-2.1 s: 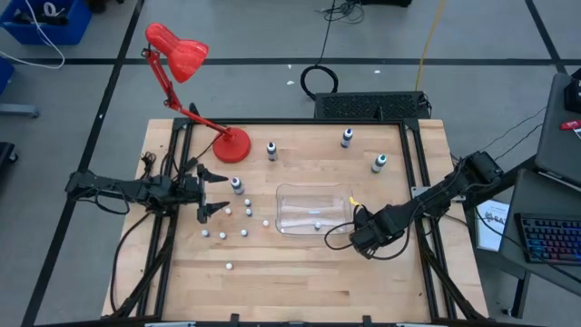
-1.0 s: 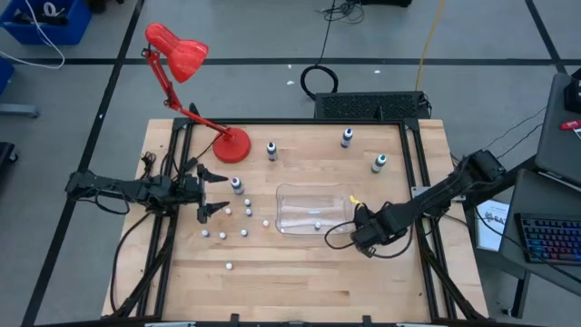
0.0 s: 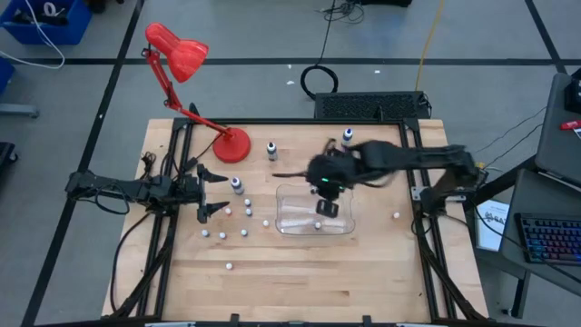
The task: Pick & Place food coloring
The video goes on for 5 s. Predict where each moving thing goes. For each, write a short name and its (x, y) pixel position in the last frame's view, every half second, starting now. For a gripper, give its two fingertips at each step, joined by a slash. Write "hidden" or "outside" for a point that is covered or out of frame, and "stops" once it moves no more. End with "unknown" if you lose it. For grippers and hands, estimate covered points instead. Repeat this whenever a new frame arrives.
small white bottle cap: (313, 190) hidden hidden hidden (319, 212) (319, 212) (319, 212) (318, 212) (317, 215) stops
robot's right gripper: (320, 188)/(320, 186) (320, 203)/(321, 201) (321, 211)/(321, 209) (318, 213)/(320, 206) (345, 212)/(350, 205) (396, 224)/(403, 221) (391, 213)/(398, 211) (379, 211)/(386, 209) (359, 238)/(359, 238) (393, 230)/(393, 230) (398, 227)/(398, 227)

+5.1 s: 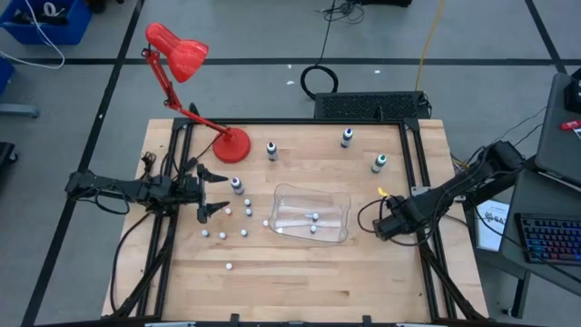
robot's right gripper: (398, 226)/(398, 226) (377, 221)/(377, 221) (365, 218)/(365, 218) (354, 219)/(354, 219) (347, 222)/(347, 222) (368, 224)/(368, 224) (389, 230)/(390, 225) (374, 228)/(375, 219) (374, 230)/(374, 222) (378, 226)/(379, 219) (385, 221)/(386, 214)

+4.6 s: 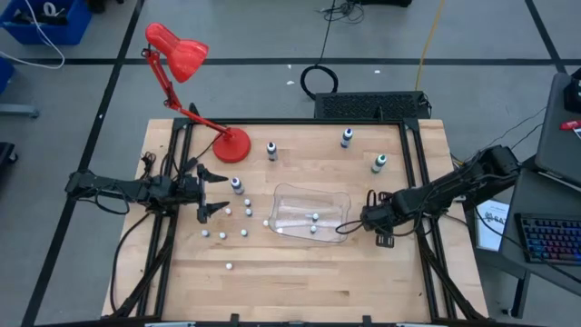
small white bottle cap: hidden hidden hidden hidden hidden (345, 201) (334, 199) (324, 199) (317, 203) stops
robot's left gripper: (230, 179)/(231, 202) (230, 179)/(231, 202) (230, 179)/(231, 202) (230, 179)/(231, 202) (230, 179)/(231, 202) (230, 179)/(231, 202) (230, 178)/(231, 201) (226, 170)/(228, 191) (224, 165)/(230, 181) (235, 174)/(238, 192) (269, 179)/(274, 203)
robot's right gripper: (379, 225)/(379, 218) (385, 221)/(386, 214) (383, 221)/(384, 216) (387, 219)/(388, 217) (365, 214)/(366, 212) (341, 201)/(342, 199) (327, 203)/(327, 200) (325, 198)/(326, 196) (315, 203)/(315, 200) stops

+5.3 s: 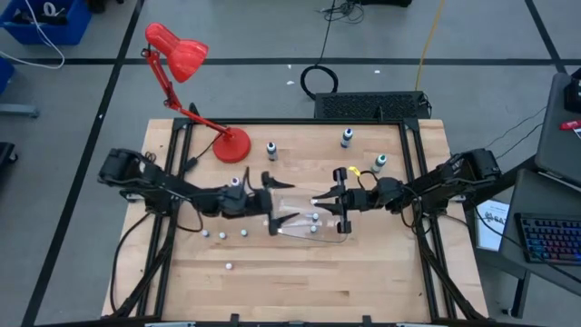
robot's left gripper: (297, 186)/(301, 213) (309, 193)/(310, 221) (310, 187)/(311, 215) (314, 184)/(316, 211) (314, 184)/(316, 210) (314, 189)/(315, 204) (318, 193)/(318, 208) stops

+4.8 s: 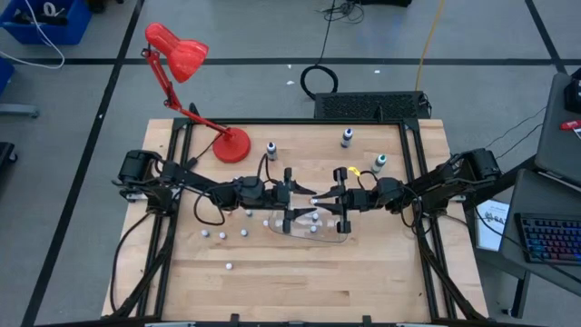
small white bottle cap: (314, 201) (314, 201) (313, 202) (298, 198) (292, 200) (289, 204) (287, 206) (287, 207) (289, 207) (293, 207) hidden
robot's left gripper: (318, 193)/(318, 208) (318, 193)/(318, 208) (318, 201)/(318, 204) (302, 194)/(303, 198) (283, 195)/(284, 198) (285, 206)/(285, 209) (286, 206)/(286, 209) (285, 206)/(286, 209) (286, 206)/(286, 209) (289, 203)/(289, 215) (286, 188)/(287, 202)
robot's right gripper: (314, 199)/(314, 197) (314, 199)/(314, 197) (314, 200)/(314, 197) (316, 202)/(316, 190) (299, 199)/(299, 190) (290, 205)/(291, 196) (287, 208)/(287, 200) (287, 208)/(287, 200) (287, 207)/(287, 205) (302, 203)/(302, 200) (331, 199)/(331, 196)

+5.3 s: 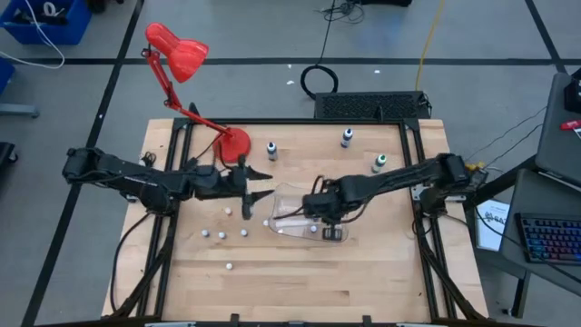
robot's left gripper: (274, 177)/(276, 190) (270, 181)/(271, 194) (270, 181)/(271, 195) (270, 181)/(271, 194) (270, 181)/(271, 194) (270, 185)/(270, 199) (259, 182)/(259, 195) (251, 177)/(251, 190) stops
robot's right gripper: (327, 213)/(327, 211) (322, 226)/(322, 224) (323, 227)/(323, 225) (323, 230)/(323, 225) (323, 229)/(324, 221) (335, 204)/(336, 197) (363, 193)/(364, 188) (372, 189)/(372, 184) (368, 187)/(368, 182) (364, 182)/(364, 177) (364, 181)/(364, 177)

